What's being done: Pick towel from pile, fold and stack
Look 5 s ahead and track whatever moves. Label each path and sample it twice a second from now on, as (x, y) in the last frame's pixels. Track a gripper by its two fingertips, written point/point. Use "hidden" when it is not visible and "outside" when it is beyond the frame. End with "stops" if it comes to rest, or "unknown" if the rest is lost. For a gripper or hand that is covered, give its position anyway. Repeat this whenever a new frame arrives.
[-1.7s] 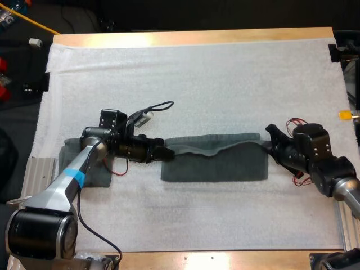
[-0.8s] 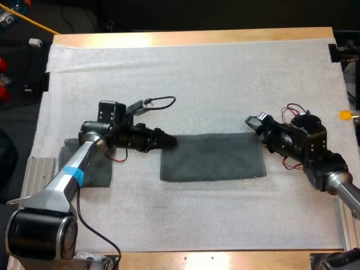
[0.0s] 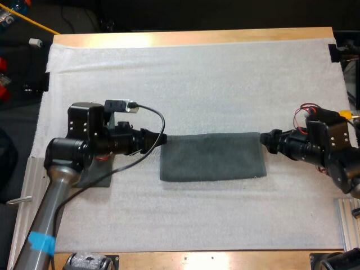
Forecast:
dark gray towel: (213, 157) (213, 157) (213, 157) (213, 157) (213, 157) (213, 157) (231, 158) (252, 157) (249, 158) (239, 159) (235, 160)
robot's left gripper: (156, 134)/(168, 133) (134, 161)/(149, 162) (125, 177)/(142, 178) (123, 184)/(140, 185) stops
robot's right gripper: (264, 138)/(286, 134) (275, 154)/(298, 148) (273, 140)/(294, 135) (262, 145)/(280, 142) (252, 153)/(268, 152) (249, 154)/(258, 154) (275, 154)/(275, 154) (307, 150)/(308, 150) (267, 150)/(267, 150) (234, 151)/(235, 151) (224, 156)/(224, 156)

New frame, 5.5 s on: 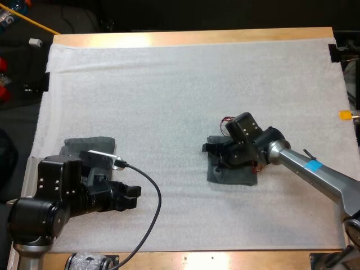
robot's left gripper: (123, 185)/(140, 185) (123, 184)/(140, 185) (123, 185)/(140, 186) (123, 188)/(141, 189) (124, 188)/(141, 188) (125, 182)/(144, 183) (139, 161)/(159, 158) (181, 156)/(202, 154) (198, 159)/(219, 154) (204, 164)/(223, 157) (207, 162)/(226, 154)
robot's right gripper: (215, 158)/(218, 157) (209, 152)/(230, 149) (194, 172)/(215, 167) (206, 167)/(229, 160) (241, 174)/(266, 162) (269, 190)/(294, 176) (270, 194)/(295, 180) stops

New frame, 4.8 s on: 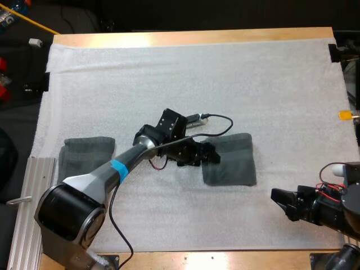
dark gray towel: (228, 160) (228, 160) (233, 159) (181, 156) (129, 152) (103, 152) (95, 153) (92, 154) stops
robot's left gripper: (207, 161)/(225, 154) (213, 166)/(233, 158) (226, 167)/(238, 164) (218, 165)/(219, 165) (139, 150)/(140, 150) (97, 145)/(99, 145) (96, 149)/(97, 149) (75, 150)/(80, 150) (58, 153)/(85, 150) (85, 166)/(109, 160) (88, 168)/(111, 162)
robot's right gripper: (271, 194)/(296, 182) (271, 193)/(296, 183) (271, 193)/(296, 183) (271, 193)/(296, 183) (270, 193)/(296, 183) (268, 197)/(292, 186) stops

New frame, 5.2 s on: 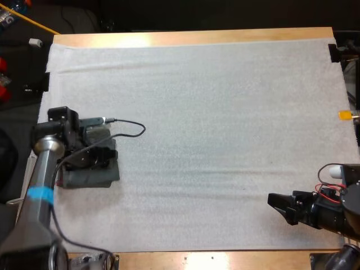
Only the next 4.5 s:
robot's left gripper: (88, 159)/(111, 153) (79, 149)/(104, 142) (83, 158)/(110, 154) (81, 159)/(108, 156) (82, 159)/(110, 158) (67, 179)/(98, 180) (56, 221)/(90, 224) (59, 241)/(92, 244) (63, 212)/(96, 215) (77, 198)/(106, 200)
robot's right gripper: (267, 199)/(291, 187) (269, 183)/(296, 169) (272, 162)/(301, 148) (316, 142)/(349, 137) (332, 150)/outside (344, 174)/outside (349, 197)/outside (346, 215)/outside (348, 199)/outside (334, 192)/outside

